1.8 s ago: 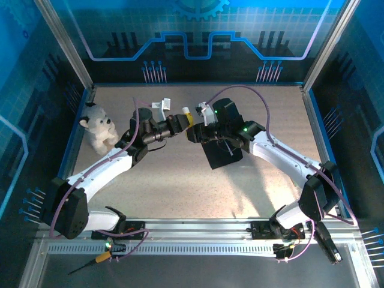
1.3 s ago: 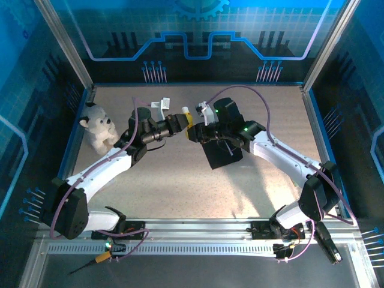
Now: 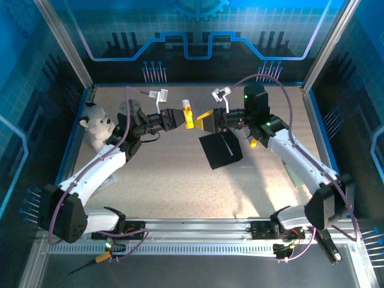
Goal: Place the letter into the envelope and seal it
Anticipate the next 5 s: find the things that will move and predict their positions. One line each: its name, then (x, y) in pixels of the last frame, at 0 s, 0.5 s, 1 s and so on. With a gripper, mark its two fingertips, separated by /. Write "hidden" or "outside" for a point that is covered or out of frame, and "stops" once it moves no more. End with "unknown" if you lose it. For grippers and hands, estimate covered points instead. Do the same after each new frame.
robot's right gripper: (196, 124)/(198, 120) (188, 136)/(198, 132) (187, 133)/(193, 131) (189, 132)/(192, 130) (188, 130)/(195, 126) (184, 130)/(191, 126) (182, 129)/(187, 126) (182, 129)/(185, 127) (184, 129)/(187, 127) (186, 127)/(187, 125) (189, 127)/(190, 124)

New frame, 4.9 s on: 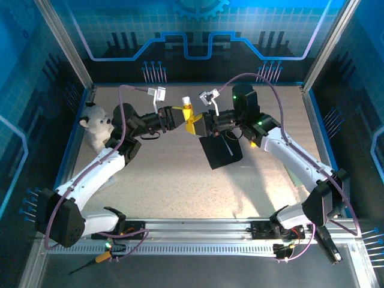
yellow glue stick: (188, 111) (181, 109) (183, 113) (183, 115) (183, 114) (184, 112) (187, 109) (186, 107) (184, 106) stops
robot's left gripper: (191, 111)/(192, 111) (181, 108)/(184, 108) (185, 112)/(187, 111) (184, 114)/(187, 113) (184, 114)/(187, 113) (185, 111)/(187, 110) (189, 108)/(190, 108) (190, 106)/(190, 107) (184, 105)/(185, 105) stops
robot's right gripper: (187, 128)/(188, 126) (191, 130)/(198, 125) (182, 132)/(190, 127) (181, 130)/(189, 126) (181, 130)/(187, 127) (184, 127)/(187, 126) (186, 127)/(187, 125) (187, 126)/(186, 125) (194, 126)/(197, 120) (182, 132)/(191, 126) (181, 127)/(189, 122)

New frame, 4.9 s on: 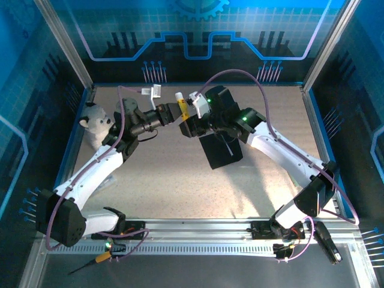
yellow glue stick: (182, 107) (182, 107) (183, 107) (184, 109) (192, 123) (200, 133) (202, 135) (204, 136) (207, 135) (211, 126) (216, 116)
robot's left gripper: (184, 106)/(186, 106) (183, 107)/(185, 106) (186, 107)/(187, 107) (186, 108)/(187, 109) (186, 123)/(188, 124) (201, 136)/(204, 135) (202, 137)/(205, 136) (201, 138)/(204, 137) (209, 136)/(212, 136) (215, 123)/(217, 122) (216, 116)/(218, 115)
robot's right gripper: (181, 128)/(189, 122) (181, 126)/(185, 124) (183, 127)/(185, 125) (188, 126)/(189, 123) (215, 114)/(219, 111) (238, 122)/(238, 122) (239, 128)/(239, 128) (238, 128)/(238, 128) (229, 131)/(235, 131) (225, 131)/(230, 131) (221, 123)/(226, 126)

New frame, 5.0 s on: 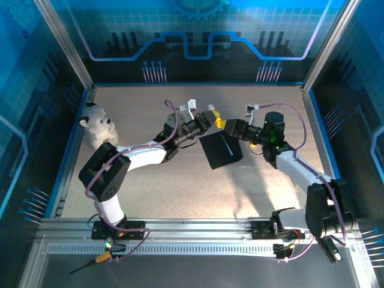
yellow glue stick: (216, 116) (216, 115) (217, 115) (216, 114) (215, 115) (227, 115) (242, 113) (241, 122) (238, 129) (232, 133) (230, 140)
robot's left gripper: (216, 116)/(218, 115) (217, 114)/(218, 113) (218, 115)/(219, 113) (217, 114)/(218, 112) (216, 116)/(218, 112) (208, 112)/(210, 109) (201, 120)/(201, 120) (200, 136)/(200, 136) (201, 139)/(201, 139) (203, 137)/(203, 137) (199, 137)/(199, 137)
robot's right gripper: (221, 123)/(226, 126) (218, 121)/(222, 124) (218, 120)/(220, 121) (218, 119)/(219, 120) (218, 120)/(219, 121) (228, 119)/(230, 120) (243, 116)/(246, 117) (244, 126)/(248, 127) (238, 131)/(242, 131) (232, 135)/(236, 135) (228, 141)/(232, 140)

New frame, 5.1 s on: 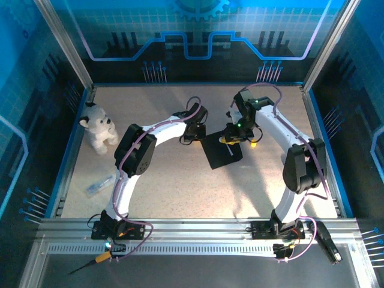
yellow glue stick: (229, 141) (230, 143) (228, 144) (228, 143) (227, 142) (227, 139) (230, 137) (232, 150) (230, 151) (226, 143) (226, 135)
robot's right gripper: (228, 142)/(232, 141) (228, 144)/(232, 144) (226, 148)/(230, 147) (227, 147)/(231, 147) (224, 144)/(228, 143) (224, 140)/(228, 140) (227, 139)/(231, 139) (229, 152)/(233, 151) (228, 153)/(232, 152) (223, 146)/(227, 145) (222, 139)/(226, 138)

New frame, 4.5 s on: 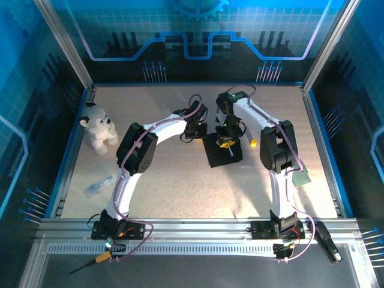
yellow glue stick: (226, 143) (226, 135) (231, 139) (235, 151) (236, 156) (232, 151) (230, 147) (229, 138) (229, 129) (232, 124) (226, 122)
robot's left gripper: (201, 136)/(201, 136) (201, 136)/(201, 136) (201, 136)/(201, 136) (201, 136)/(201, 136) (201, 136)/(201, 136) (201, 136)/(201, 136) (201, 136)/(201, 136) (201, 136)/(201, 136) (200, 136)/(200, 137) (191, 125)/(205, 125) (180, 126)/(195, 118)
robot's right gripper: (223, 146)/(227, 145) (222, 139)/(226, 139) (228, 135)/(232, 135) (233, 156)/(237, 155) (233, 159)/(237, 158) (230, 154)/(234, 153) (228, 150)/(232, 150) (226, 141)/(230, 141) (225, 129)/(229, 129) (230, 127)/(234, 127) (226, 127)/(230, 128)

